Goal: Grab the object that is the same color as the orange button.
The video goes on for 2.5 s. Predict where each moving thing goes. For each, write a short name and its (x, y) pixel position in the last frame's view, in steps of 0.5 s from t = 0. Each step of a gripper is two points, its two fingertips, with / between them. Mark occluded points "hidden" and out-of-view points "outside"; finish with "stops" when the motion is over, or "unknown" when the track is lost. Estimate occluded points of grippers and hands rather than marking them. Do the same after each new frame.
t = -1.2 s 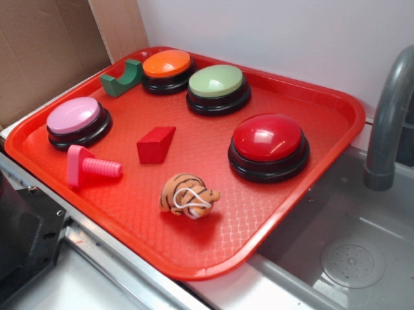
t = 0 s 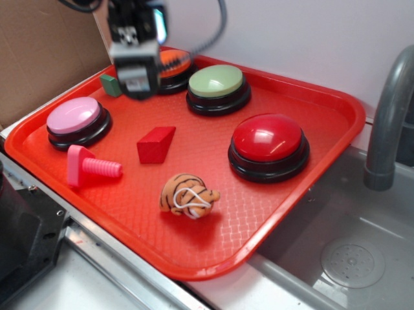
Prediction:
orange plush tiger: (188, 196) (188, 196) (188, 196) (187, 194) (180, 180) (173, 166)
robot's right gripper: (168, 59)/(158, 99) (202, 130)/(154, 164) (198, 174)/(150, 207) (217, 192)/(176, 228) (206, 201)/(177, 226) (191, 192)/(170, 216)

